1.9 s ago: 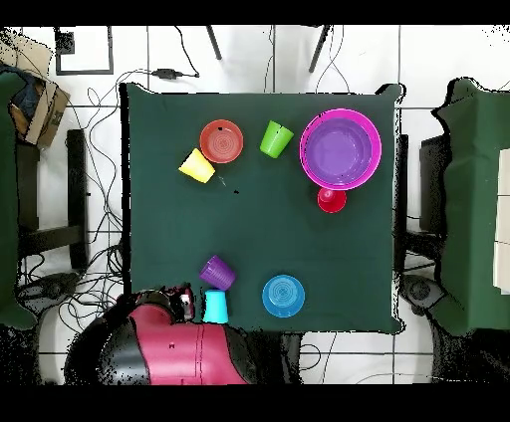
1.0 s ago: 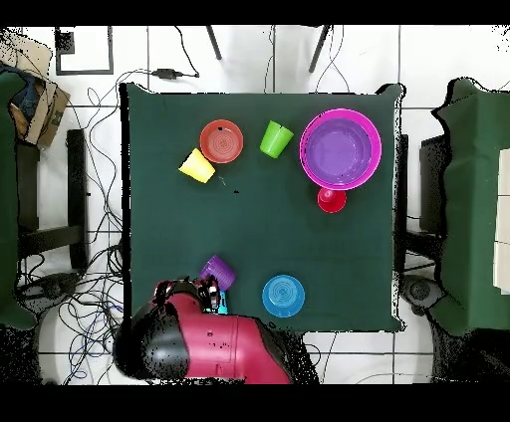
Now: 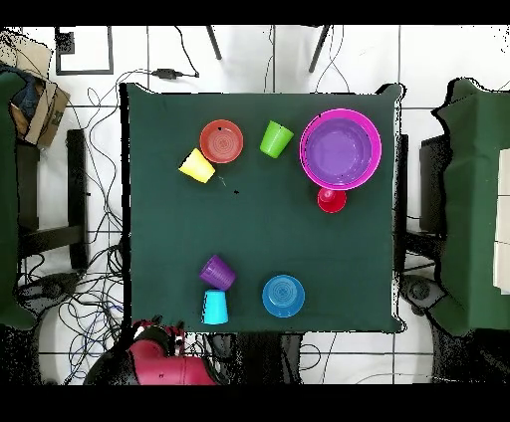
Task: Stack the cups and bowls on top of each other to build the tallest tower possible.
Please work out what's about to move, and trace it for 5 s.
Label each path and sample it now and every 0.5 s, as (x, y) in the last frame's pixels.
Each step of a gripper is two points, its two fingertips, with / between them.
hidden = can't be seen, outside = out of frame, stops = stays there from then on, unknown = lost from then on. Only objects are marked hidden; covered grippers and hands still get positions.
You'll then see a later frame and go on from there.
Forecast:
gripper: (165, 315)/(181, 319) (206, 305)/(221, 311) (229, 288)/(243, 294) (244, 281)/(259, 286) (249, 286)/(264, 290) (259, 294)/(274, 297) (257, 298)/(272, 300) (249, 299)/(264, 301) (249, 297)/(263, 299) (249, 295)/(263, 297) (252, 295)/(266, 296)

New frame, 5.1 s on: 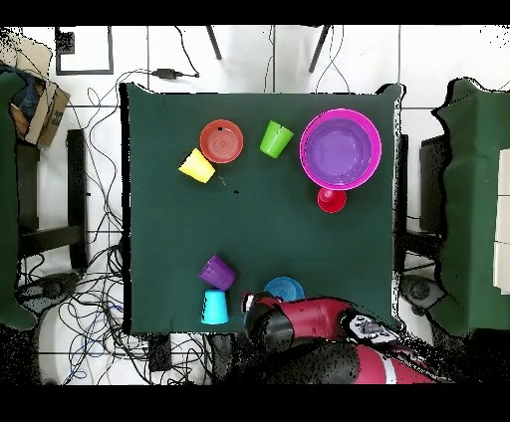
gripper: (253, 294)/(267, 296) (258, 293)/(272, 296) (255, 294)/(269, 296) (254, 292)/(268, 293) (254, 292)/(268, 293) (253, 292)/(267, 293) (256, 284)/(270, 285) (259, 272)/(274, 273) (257, 272)/(272, 273) (253, 274)/(267, 275) (254, 274)/(268, 275)

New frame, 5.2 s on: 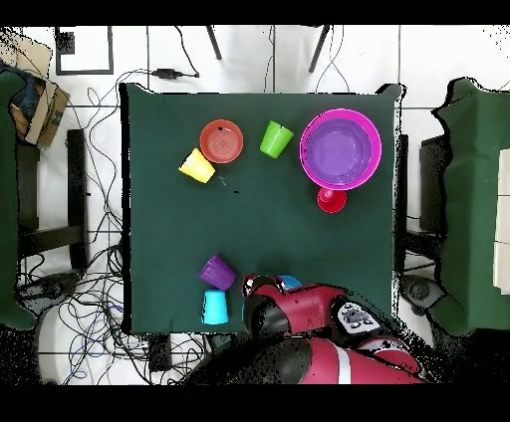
blue bowl: (283, 296) (287, 303) hidden hidden (291, 306) (292, 307) (291, 307) (290, 307) (289, 308) stops
gripper: (256, 273)/(270, 274) (264, 272)/(278, 273) (267, 269)/(283, 271) (267, 270)/(282, 272) (269, 279)/(284, 281) (270, 293)/(285, 295) (269, 303)/(283, 305) (263, 312)/(277, 314) (260, 316)/(274, 318) stops

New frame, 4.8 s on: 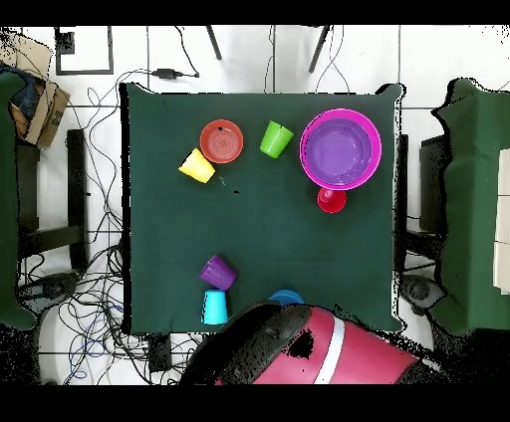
blue bowl: (285, 311) (291, 309) (294, 307) (296, 299) (296, 298) (300, 279) (302, 275) (300, 266) (296, 260) (295, 250) (301, 234)
gripper: (259, 317)/(272, 318) (260, 305)/(274, 307) (266, 291)/(280, 293) (276, 290)/(276, 290) (276, 290)/(276, 290) (279, 278)/(279, 278) (282, 272)/(282, 272) (280, 264)/(280, 264) (273, 258)/(273, 258) (273, 248)/(273, 248) (282, 229)/(282, 229)

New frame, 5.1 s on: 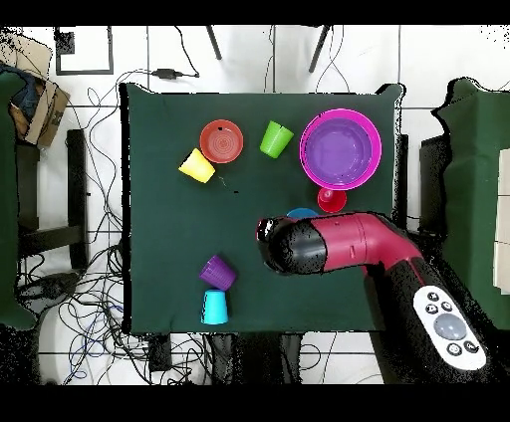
blue bowl: (303, 231) hidden (302, 182) (309, 147) (318, 136) (328, 127) (332, 129) (331, 126) (331, 147) stops
gripper: (283, 227)/(283, 227) (282, 208)/(282, 208) (282, 175)/(282, 175) (290, 144)/(290, 144) (300, 134)/(300, 134) (310, 124)/(310, 124) (315, 128)/(315, 128) (314, 123)/(314, 123) (307, 117)/(323, 116) (302, 123)/(318, 121) (288, 129)/(304, 126)

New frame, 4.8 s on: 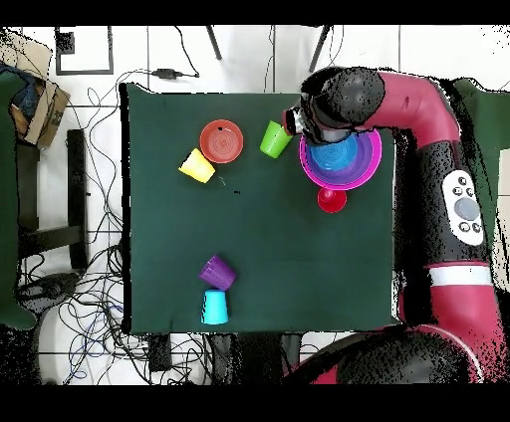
gripper: (294, 127)/(310, 124) (280, 133)/(297, 128) (269, 135)/(285, 130) (256, 133)/(271, 128) (250, 134)/(266, 128) (243, 140)/(258, 135) (223, 142)/(238, 136) (210, 137)/(225, 131) (219, 139)/(234, 134) (221, 143)/(237, 139) (209, 143)/(225, 140)

